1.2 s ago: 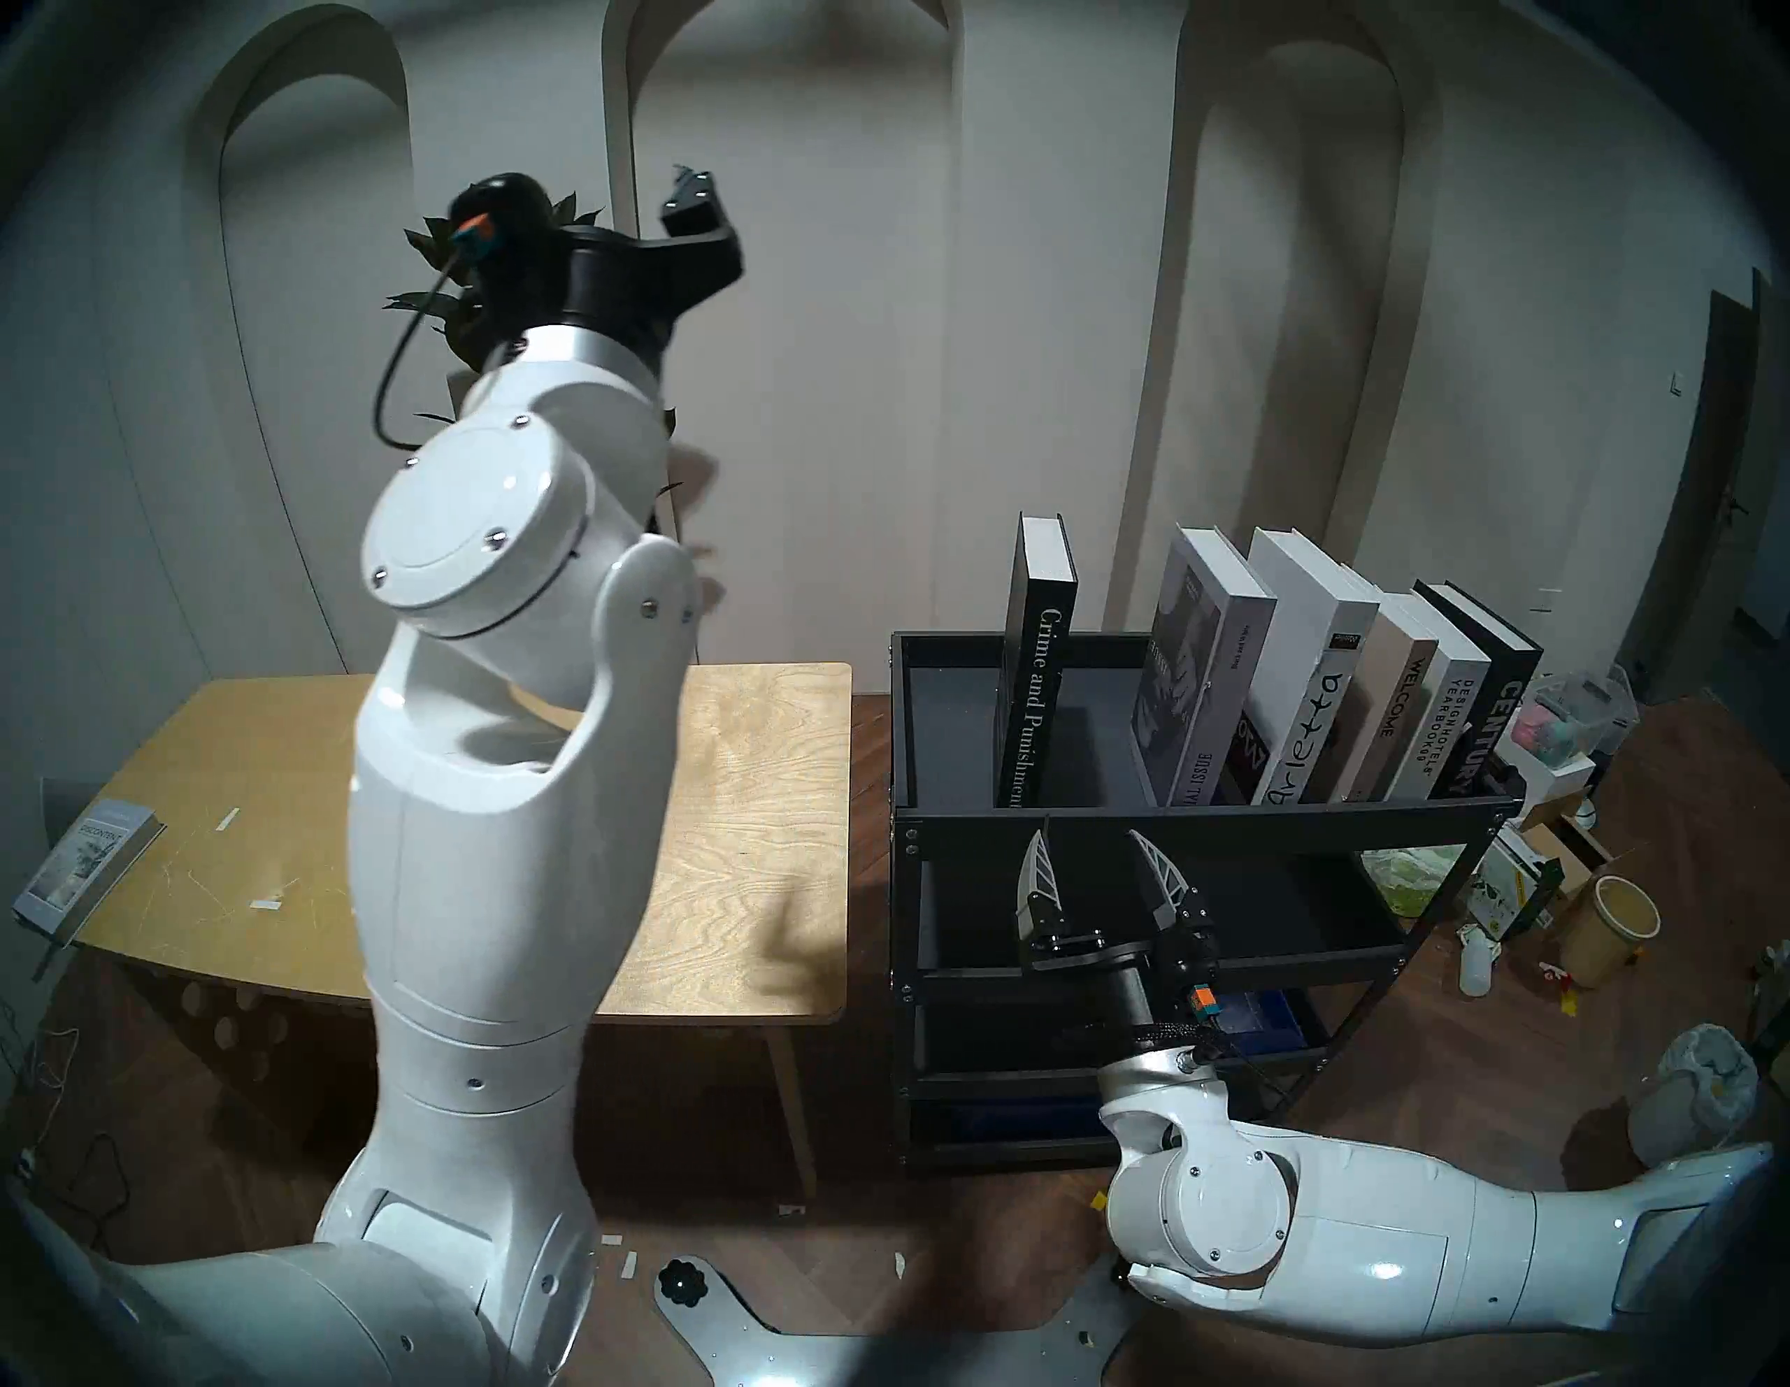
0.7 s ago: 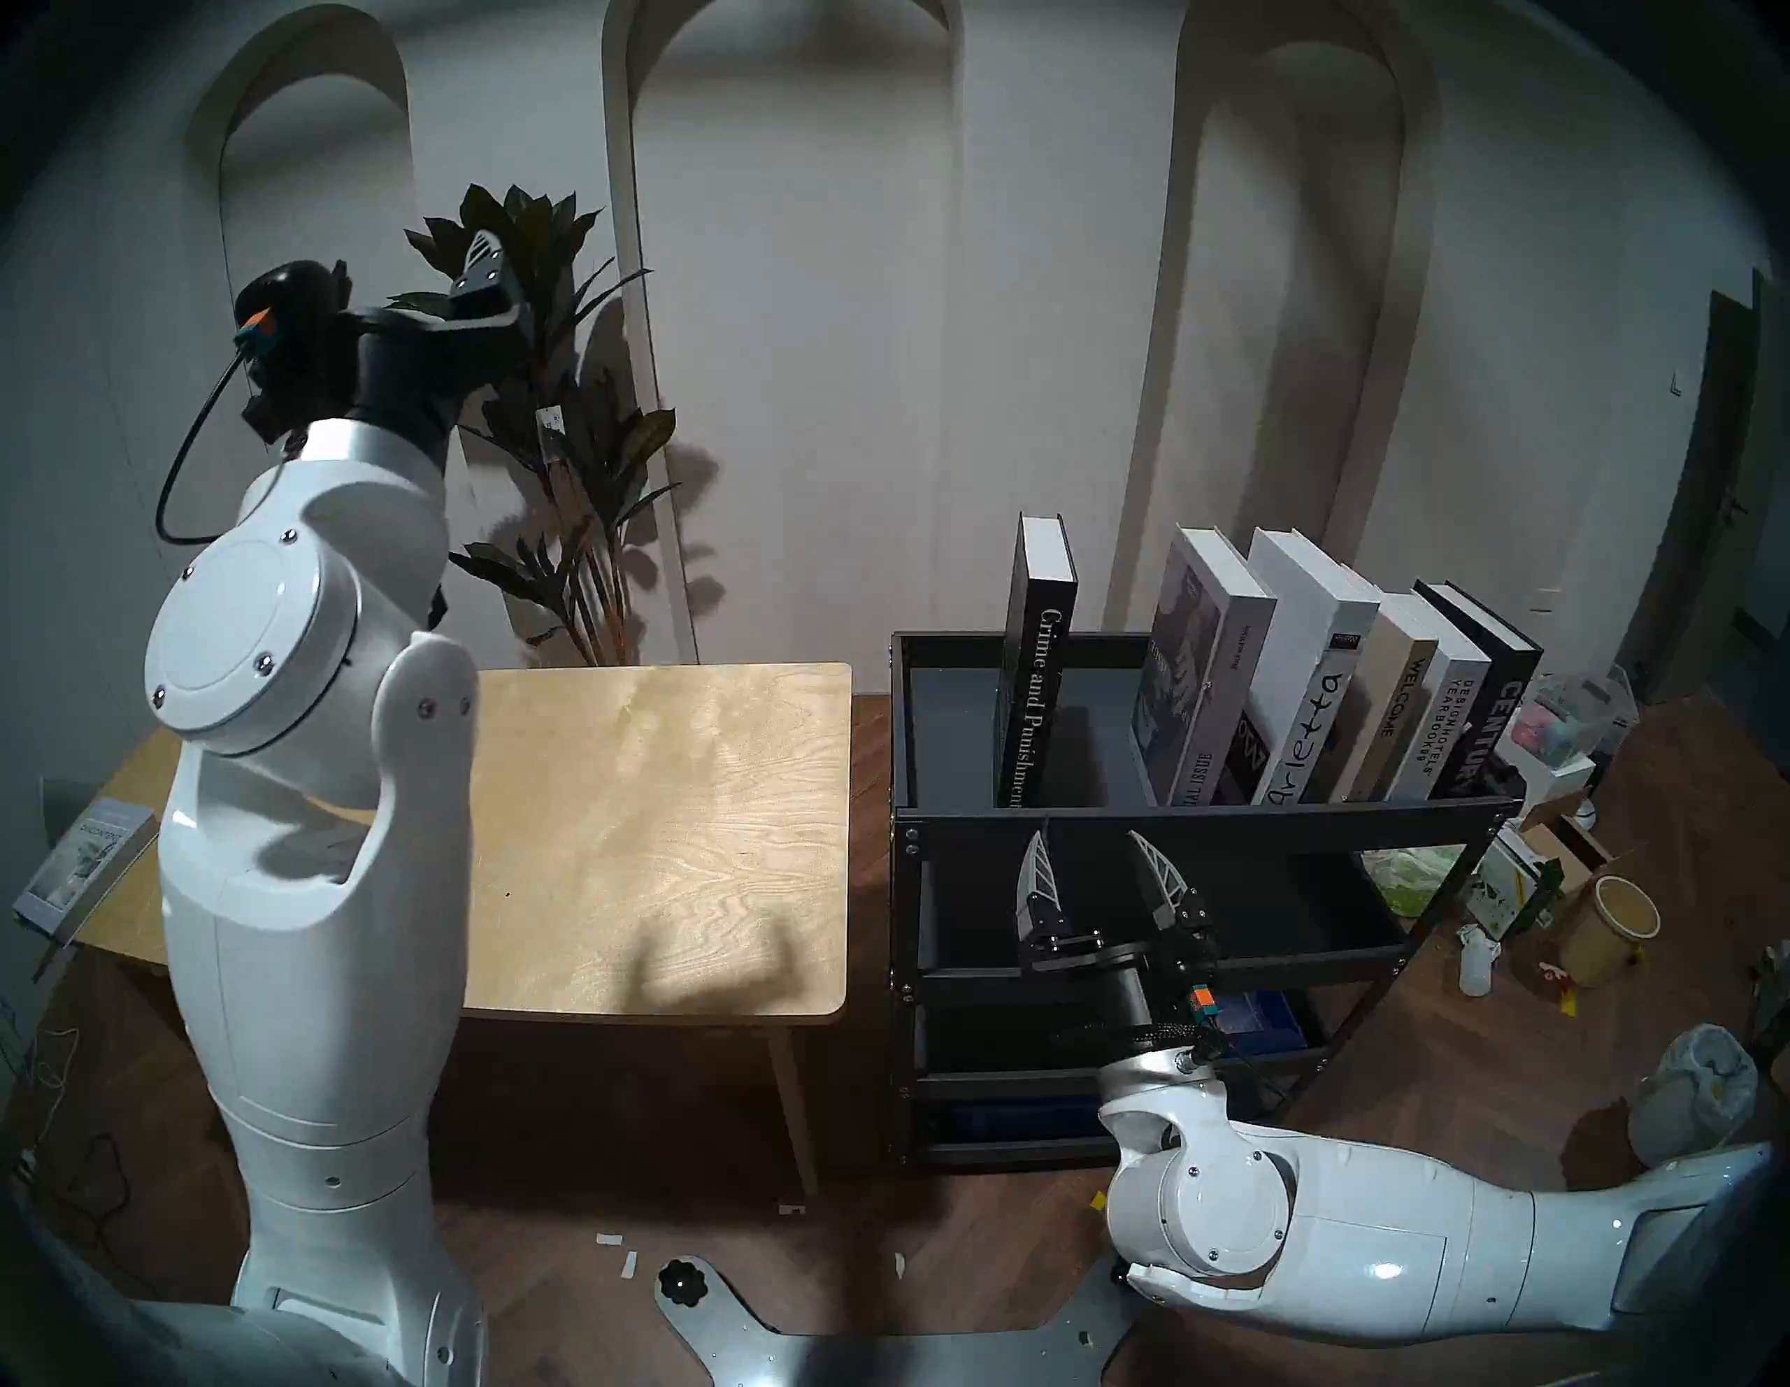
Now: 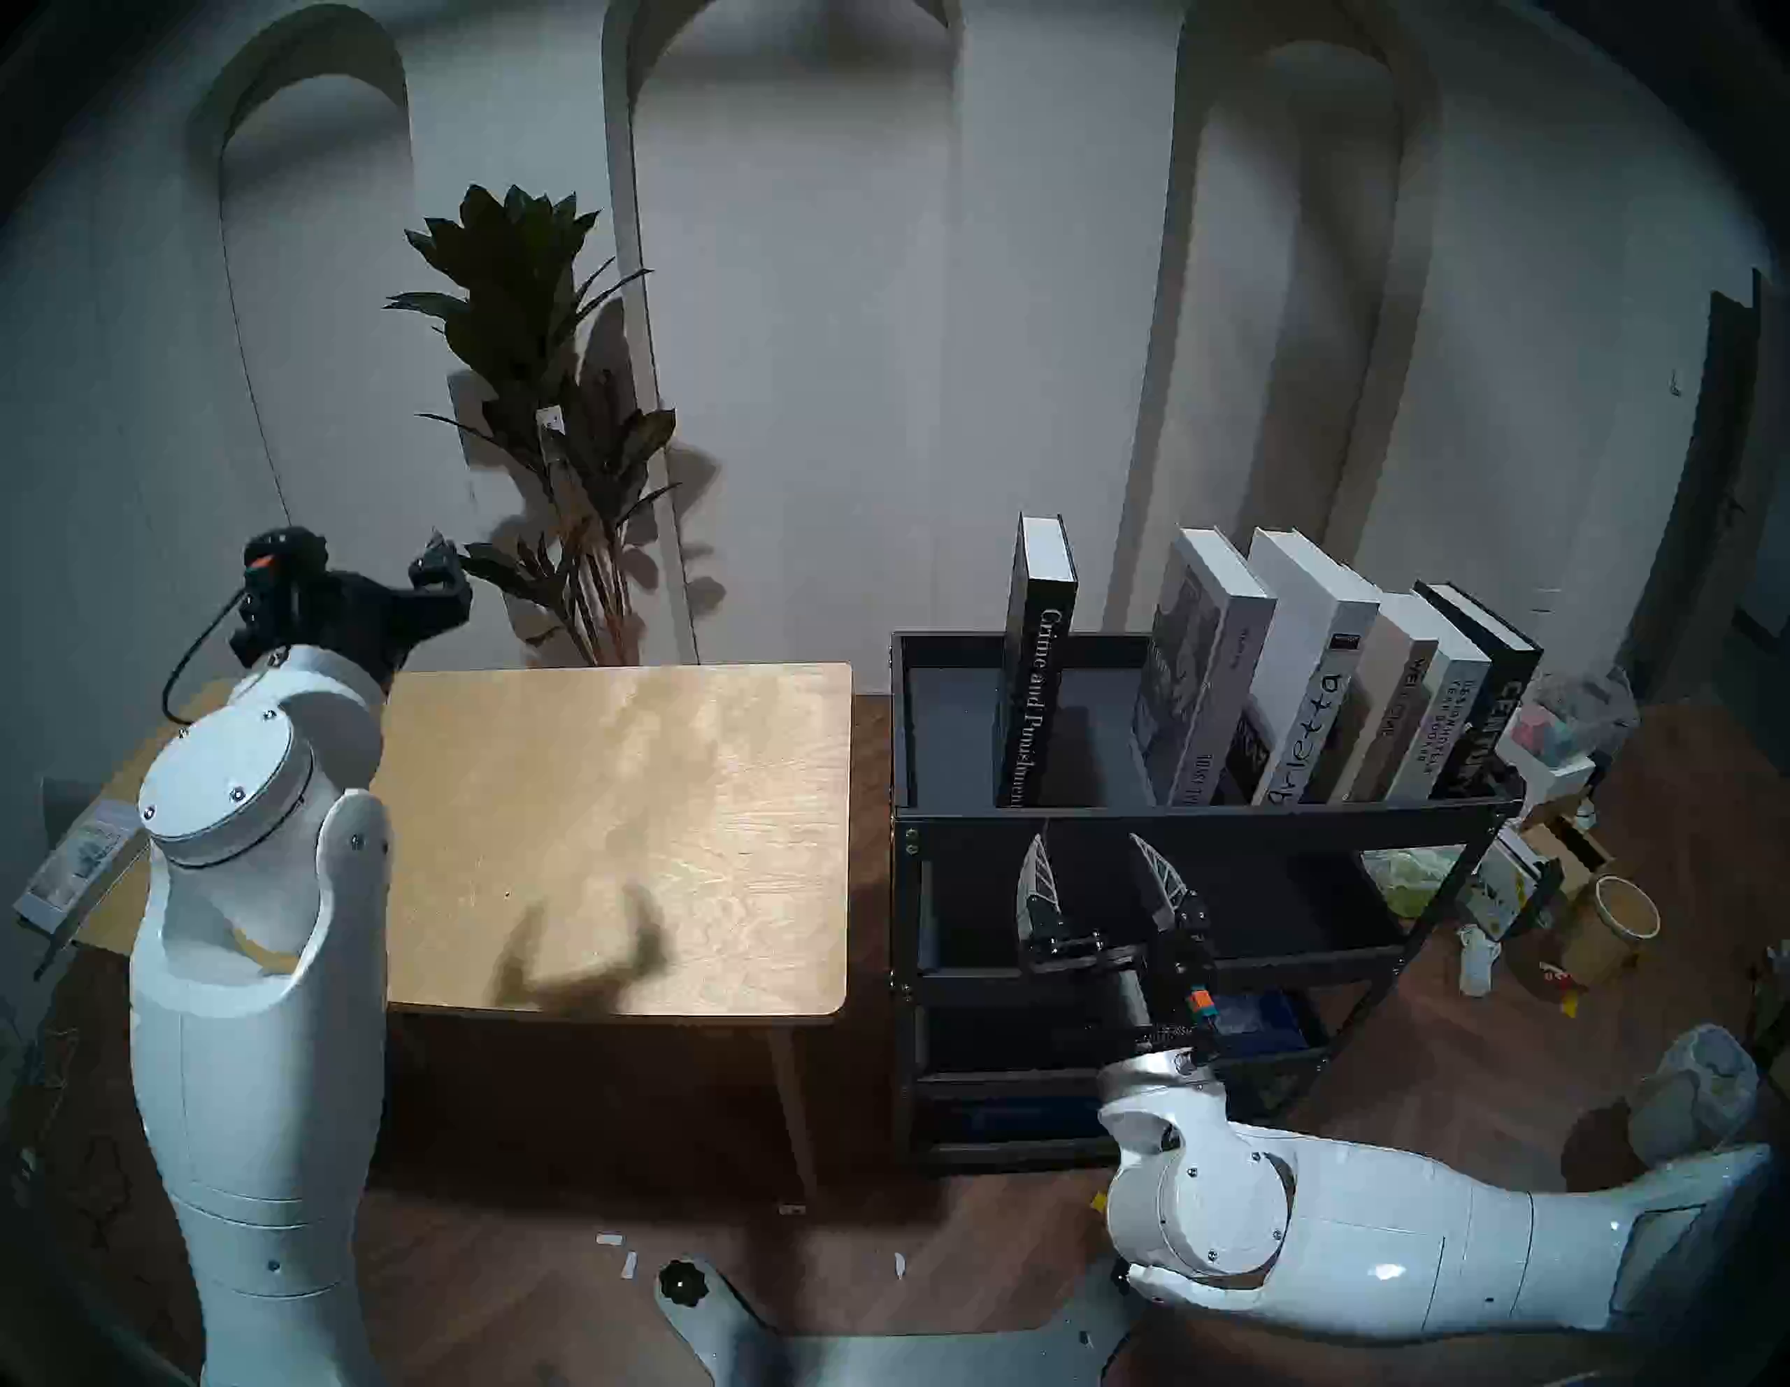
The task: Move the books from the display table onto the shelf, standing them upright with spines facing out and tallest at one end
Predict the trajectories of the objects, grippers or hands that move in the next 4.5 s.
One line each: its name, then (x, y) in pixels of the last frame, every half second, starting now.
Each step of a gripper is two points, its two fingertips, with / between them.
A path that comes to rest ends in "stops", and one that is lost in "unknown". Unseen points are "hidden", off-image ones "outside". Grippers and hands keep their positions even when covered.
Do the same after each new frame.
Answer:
robot's left gripper: (315, 531)/(424, 510) (290, 738)/(384, 719) (258, 827)/(351, 813) (167, 768)/(257, 758) (177, 835)/(267, 842) (245, 848)/(344, 880) (313, 829)/(416, 891) (369, 865)/(476, 944) (352, 923)/(462, 1012) (281, 881)/(397, 957)
robot's right gripper: (1117, 836)/(1030, 839) (1117, 838)/(1030, 841) (1116, 838)/(1030, 841) (1115, 838)/(1029, 840) (1114, 837)/(1028, 839) (1107, 839)/(1021, 842) (1065, 864)/(978, 872) (1073, 870)/(986, 877) (1093, 871)/(1005, 875) (1138, 883)/(1050, 885)

